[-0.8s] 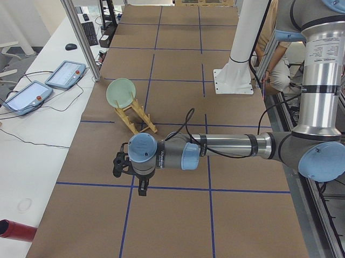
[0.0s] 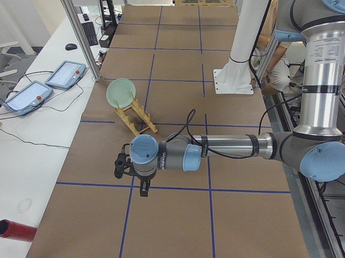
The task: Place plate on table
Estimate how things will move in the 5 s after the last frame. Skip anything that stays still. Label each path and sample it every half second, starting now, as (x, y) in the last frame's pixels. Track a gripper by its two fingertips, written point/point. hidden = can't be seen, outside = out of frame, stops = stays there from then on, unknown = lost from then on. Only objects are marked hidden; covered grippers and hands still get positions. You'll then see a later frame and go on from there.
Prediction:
pale green plate: (121, 93) (121, 93) (121, 93) (121, 93) (121, 93) (121, 93) (118, 91) (114, 88) (128, 85) (145, 83) (160, 82)
black robot gripper: (144, 196)/(144, 192) (134, 167)/(136, 163) (123, 140)/(126, 137) (120, 121)/(122, 118) (118, 102)/(120, 100) (117, 93)/(120, 91) (117, 89)/(119, 87) (117, 85)/(119, 83) (128, 79)/(130, 77) (141, 73)/(142, 71) (154, 71)/(154, 69)

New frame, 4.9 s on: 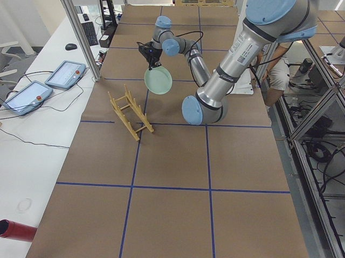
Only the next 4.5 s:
pale green plate: (158, 80) (169, 89) (180, 97) stops
black robot gripper: (151, 69)/(152, 67) (163, 80)/(164, 78) (173, 89)/(174, 87) (162, 83)/(163, 81) (138, 90)/(139, 87) (138, 125)/(139, 121) (152, 176)/(153, 172) (157, 190)/(157, 186) (159, 190)/(159, 186) (160, 190)/(160, 186)

